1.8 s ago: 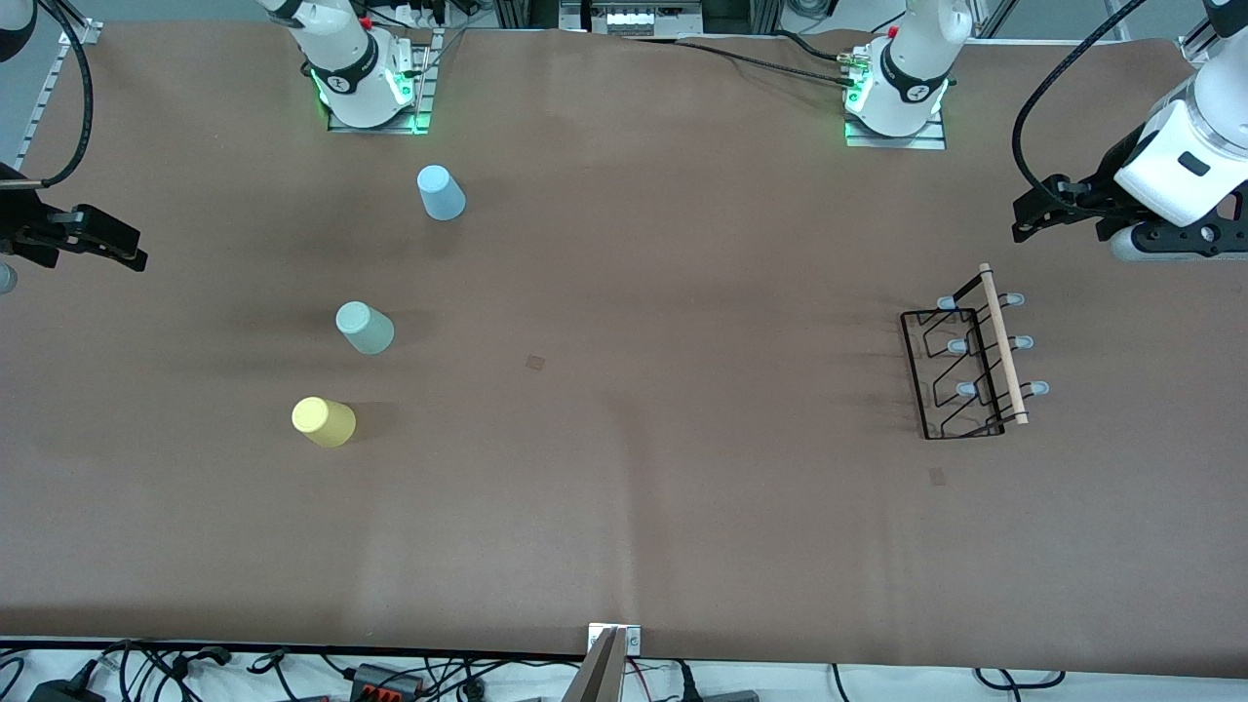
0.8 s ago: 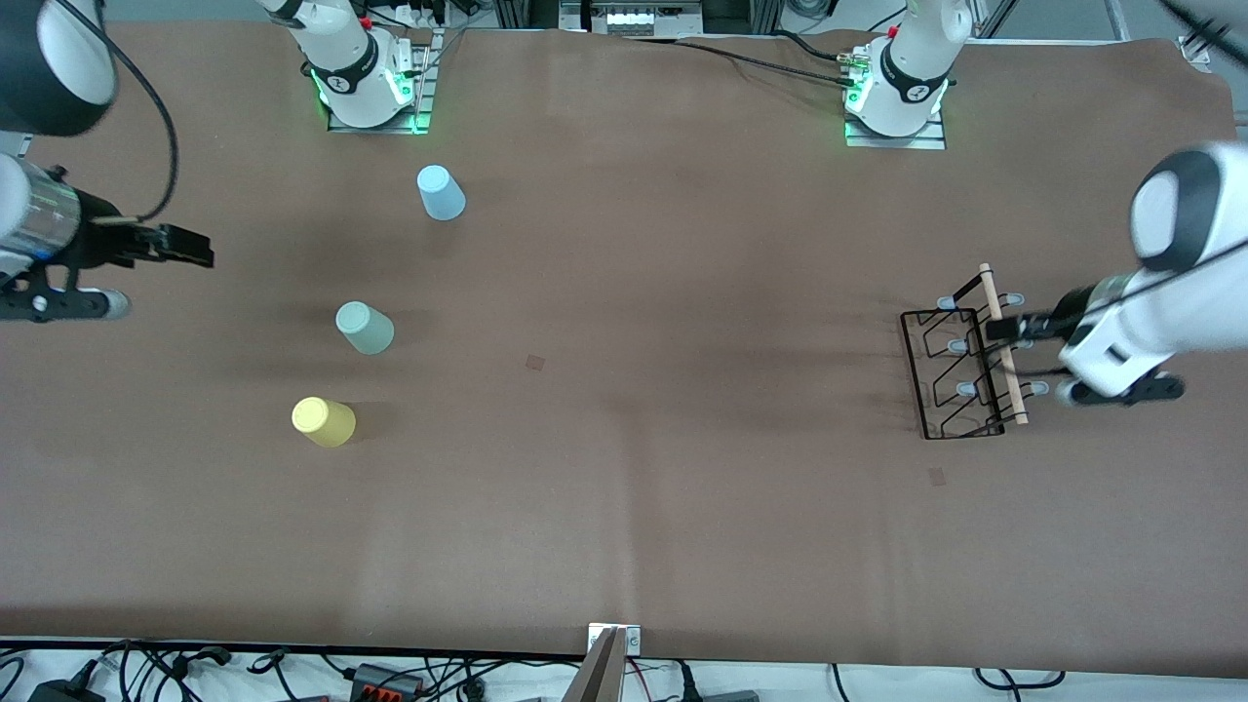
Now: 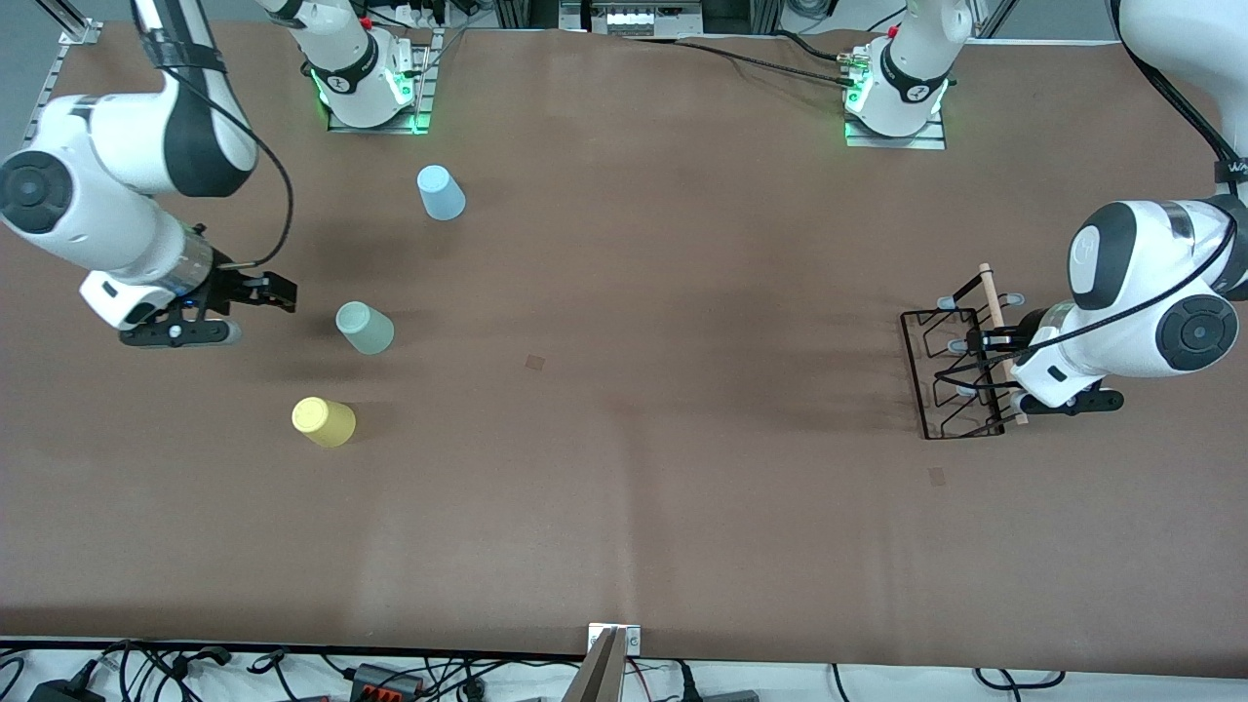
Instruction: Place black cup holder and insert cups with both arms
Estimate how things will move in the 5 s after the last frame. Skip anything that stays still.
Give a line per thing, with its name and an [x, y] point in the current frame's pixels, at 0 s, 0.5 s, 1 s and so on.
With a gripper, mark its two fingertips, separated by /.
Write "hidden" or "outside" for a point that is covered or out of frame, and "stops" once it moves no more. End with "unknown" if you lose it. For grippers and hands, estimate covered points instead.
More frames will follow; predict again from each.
black wire cup holder with wooden handle: [969, 361] [966, 361] [965, 370] [862, 368] [759, 356] [679, 345] [652, 347] [658, 343] [652, 334] [641, 320] [636, 310]
robot's left gripper: [975, 340]/[1018, 337] [988, 338]/[1001, 337] [988, 344]/[998, 343] [876, 333]/[887, 334] [716, 302]/[726, 302] [656, 315]/[666, 314] [649, 313]/[658, 312] [646, 309]/[655, 309] [643, 306]/[653, 307] [632, 287]/[641, 288] [629, 282]/[639, 282]
robot's right gripper: [230, 310]/[290, 307] [287, 323]/[343, 322] [297, 327]/[352, 327] [299, 328]/[354, 328] [310, 331]/[362, 335] [321, 333]/[371, 337] [329, 327]/[378, 334] [332, 323]/[381, 327] [325, 321]/[375, 322] [332, 311]/[381, 312] [333, 309]/[382, 310]

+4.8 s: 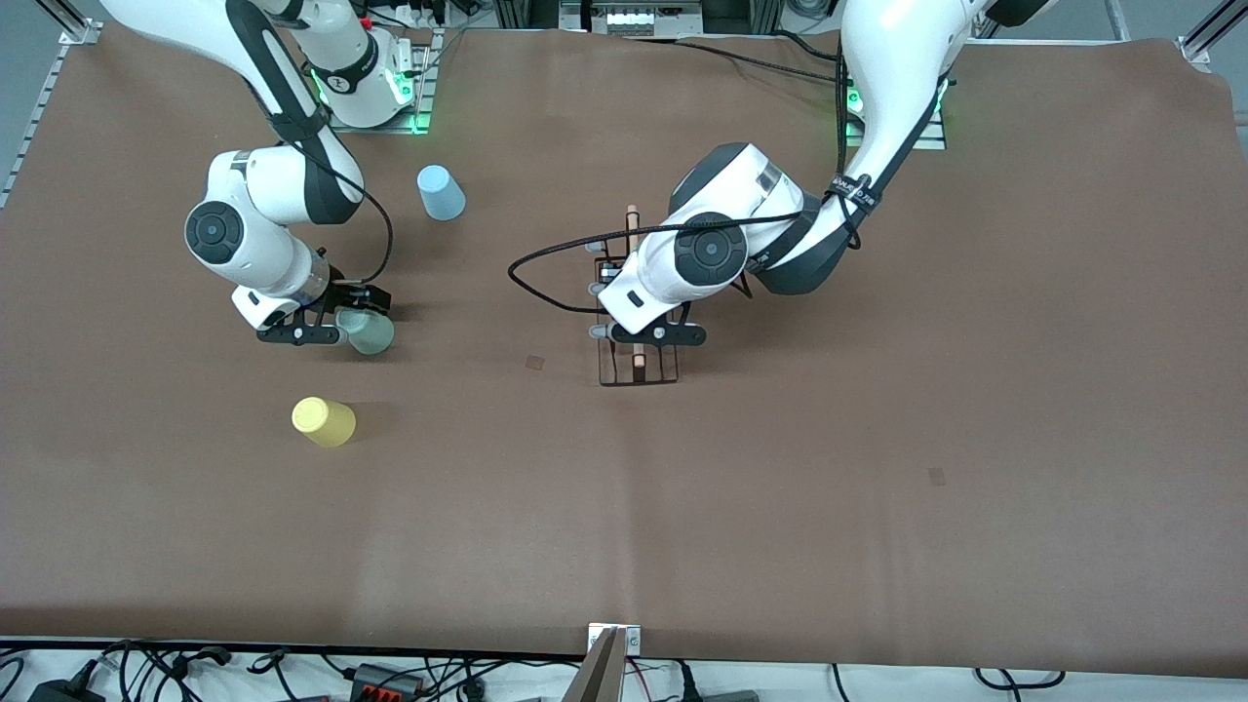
pale green cup: [365, 328] [365, 328] [363, 329] [360, 332] [385, 317] [431, 292] [547, 238] [577, 231] [591, 237] [596, 247] [597, 258]
robot's left gripper: [628, 281]/[638, 282] [629, 281]/[638, 282] [612, 277]/[651, 280] [686, 309]/[752, 312] [850, 317]/[924, 323] [977, 276]/[1056, 287] [1050, 265]/[1130, 266] [1047, 243]/[1128, 244] stops
robot's right gripper: [333, 309]/[381, 311] [334, 311]/[380, 312] [334, 314]/[379, 315] [340, 316]/[373, 317] [322, 310]/[357, 312] [413, 271]/[448, 280] [534, 212]/[566, 227] [565, 207]/[596, 224] [582, 211]/[613, 228] [576, 208]/[621, 231] [499, 251]/[551, 269]

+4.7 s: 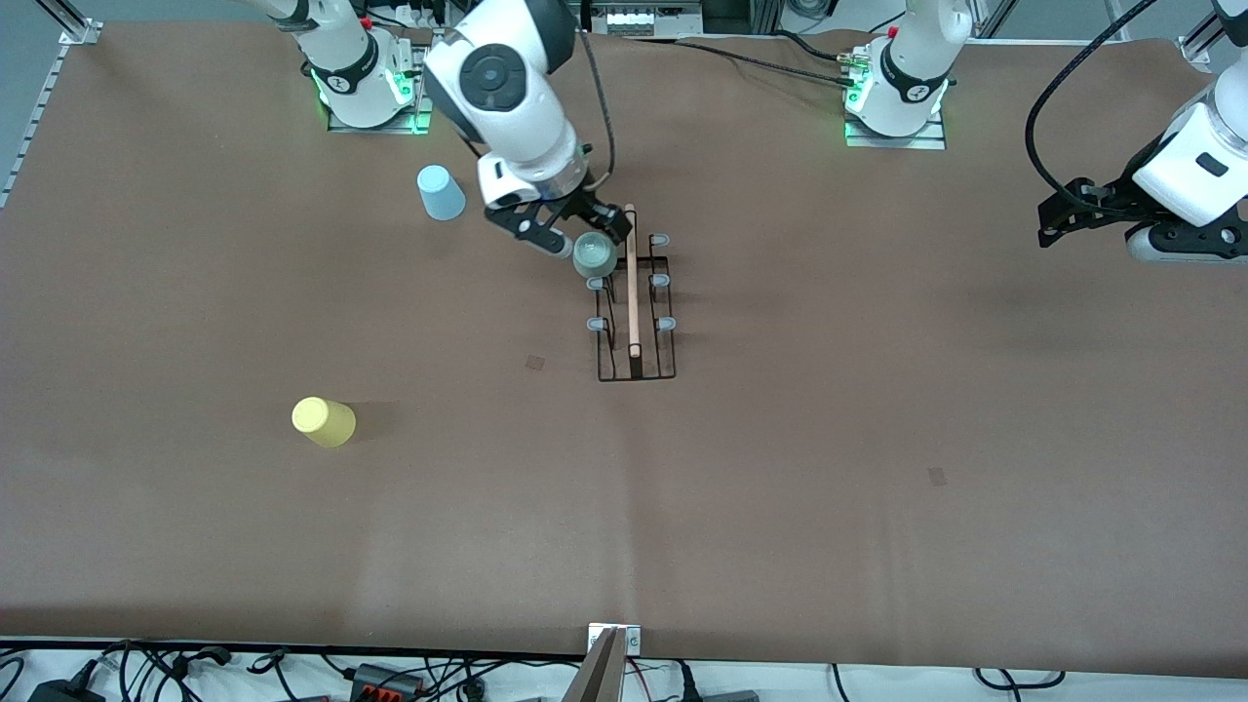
yellow cup: [324, 421] [324, 421] [324, 421] [324, 421] [324, 421] [324, 421] [324, 421] [324, 421] [373, 403] [446, 375] [519, 348]
robot's right gripper: [570, 216]/[617, 239] [433, 279]/[488, 291] [286, 338]/[344, 337] [247, 384]/[303, 377] [266, 421]/[319, 414] [286, 424]/[339, 416] [287, 420]/[339, 413] [290, 418]/[340, 411] [296, 421]/[332, 416] [340, 384]/[379, 383] [487, 333]/[526, 341]

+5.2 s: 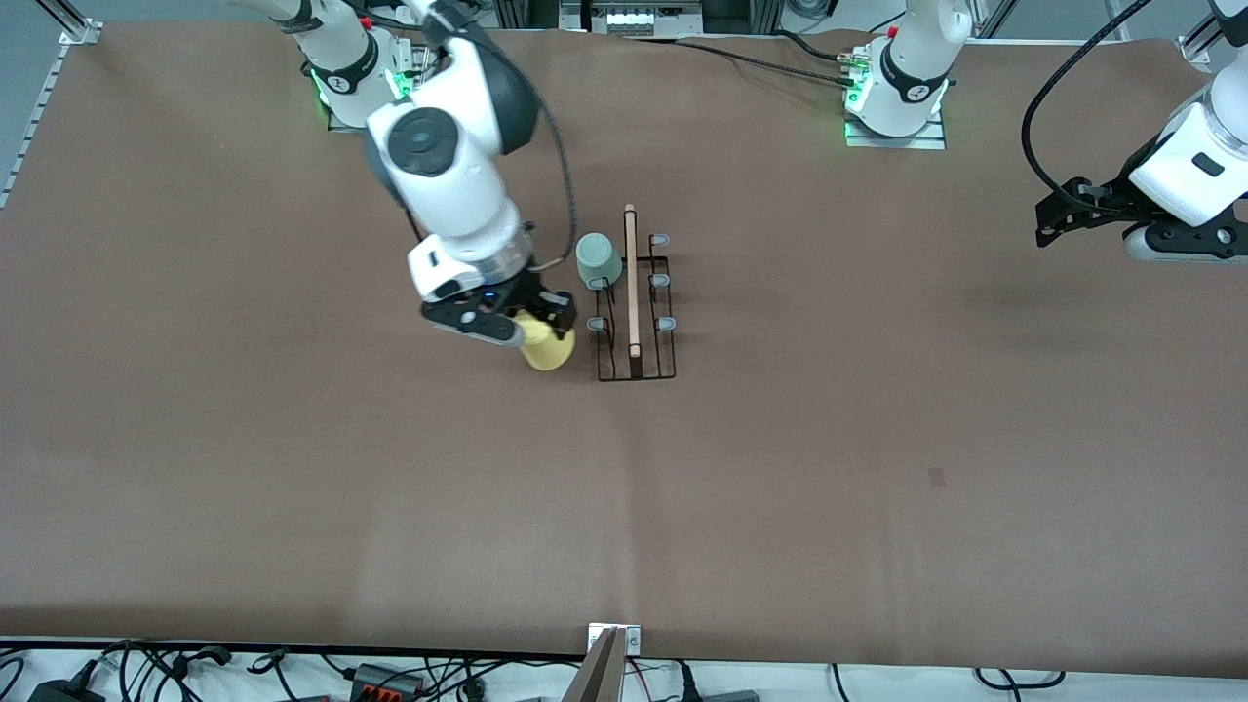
yellow cup: [542, 339] [560, 339] [578, 339] [595, 335] stops
robot's right gripper: [518, 325]/[557, 335] [563, 324]/[601, 337] [567, 326]/[604, 339] [574, 320]/[611, 334] [580, 311]/[622, 326] [542, 321]/[595, 342] [332, 336]/[391, 360] [104, 293]/[169, 316] [11, 220]/[88, 239] [19, 220]/[98, 233] [32, 223]/[112, 233]

